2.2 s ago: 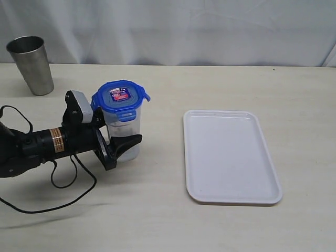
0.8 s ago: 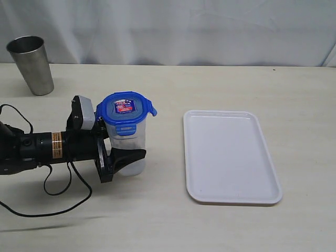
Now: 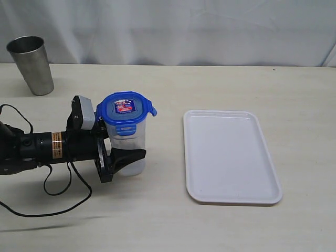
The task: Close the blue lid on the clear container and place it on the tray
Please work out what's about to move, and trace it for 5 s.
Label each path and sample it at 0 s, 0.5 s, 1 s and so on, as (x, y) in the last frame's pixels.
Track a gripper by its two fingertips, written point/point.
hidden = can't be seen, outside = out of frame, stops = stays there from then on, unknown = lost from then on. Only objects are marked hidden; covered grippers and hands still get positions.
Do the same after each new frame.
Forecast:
robot's right gripper: outside outside outside outside outside outside outside outside outside (245, 38)/(256, 46) (157, 87)/(175, 89)

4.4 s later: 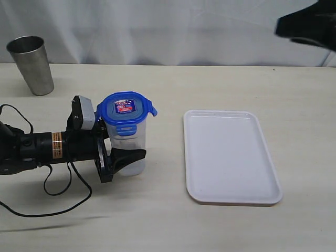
robot's right gripper: (279, 27)/(295, 35) (167, 86)/(184, 88) (146, 100)/(165, 101) (142, 101)/(161, 103) (138, 105)/(155, 109) (135, 109)/(152, 114) (135, 113)/(149, 117) (131, 112)/(151, 115) (136, 109)/(157, 109) (137, 93)/(156, 86) (133, 135)/(140, 105)

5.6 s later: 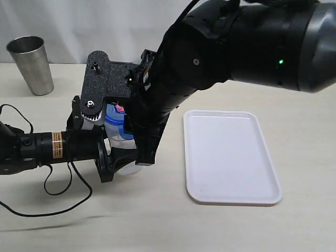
clear container with blue lid: (123, 129) (121, 124) (119, 121) (117, 120) (117, 121) (122, 130) (127, 144) (124, 151) (124, 157) (123, 161) (127, 151)
robot's left gripper: (136, 128)/(146, 152) (134, 125)/(145, 147) (130, 122)/(142, 143) (128, 119)/(140, 140) (126, 118)/(139, 137) (138, 125)/(145, 153) (144, 134)/(145, 169) (146, 139)/(144, 174) (146, 141)/(144, 176) (147, 143)/(143, 179) (145, 137)/(144, 172)
robot's right gripper: (133, 124)/(135, 105) (133, 129)/(133, 109) (128, 125)/(128, 107) (127, 122)/(127, 104) (125, 117)/(124, 101) (125, 117)/(131, 91) (130, 115)/(140, 90) (139, 130)/(145, 106) (126, 140)/(133, 118) (127, 149)/(134, 130) (132, 134)/(142, 119)

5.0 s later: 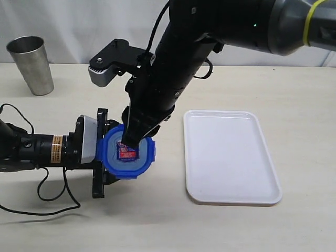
clear container with blue lid: (127, 151) (132, 132) (135, 124) stops
robot's left gripper: (145, 137)/(144, 172) (141, 129)/(146, 159) (138, 126)/(145, 153) (137, 126)/(145, 153) (137, 126)/(145, 153) (137, 126)/(145, 153) (136, 125)/(145, 151) (135, 123)/(144, 149) (137, 124)/(145, 151) stops
robot's right gripper: (132, 134)/(142, 119) (155, 98)/(169, 86) (162, 110)/(164, 109) (150, 101)/(163, 93) (120, 95)/(141, 87) (124, 103)/(142, 94) (127, 107)/(140, 99) (138, 109)/(149, 98) (111, 101)/(122, 92) (151, 93)/(162, 84) (186, 103)/(189, 101)

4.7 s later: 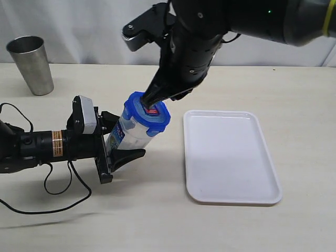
clear container with blue lid: (138, 124) (137, 125) (133, 127) (131, 126) (130, 120) (126, 113) (123, 107) (135, 73) (163, 85) (185, 90) (190, 86)
robot's left gripper: (137, 125)/(145, 152) (137, 125)/(145, 152) (138, 124)/(146, 151) (138, 120)/(146, 148) (139, 117)/(146, 147) (139, 117)/(146, 147) (137, 108)/(146, 137) (145, 66)/(156, 96) (173, 54)/(170, 86) (195, 73)/(177, 97) (208, 77)/(182, 94)
robot's right gripper: (176, 91)/(187, 83) (169, 109)/(171, 108) (122, 113)/(123, 112) (117, 90)/(119, 89) (194, 75)/(196, 74) (155, 102)/(156, 102) (200, 38)/(202, 37) outside outside outside outside

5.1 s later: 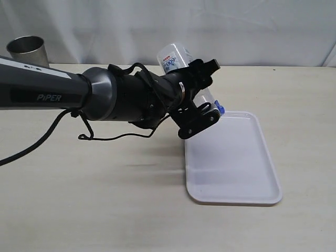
clear container with blue lid: (191, 85) (192, 85) (232, 63) (239, 89) (239, 112) (241, 117) stops
robot's left gripper: (205, 74)/(179, 90) (207, 74)/(180, 90) (241, 85)/(238, 120) (240, 91)/(257, 112) (240, 112)/(255, 135) (241, 114)/(255, 136) (237, 108)/(259, 140) (228, 109)/(246, 142) (217, 106)/(229, 138) (193, 100)/(206, 125) (190, 100)/(191, 101)

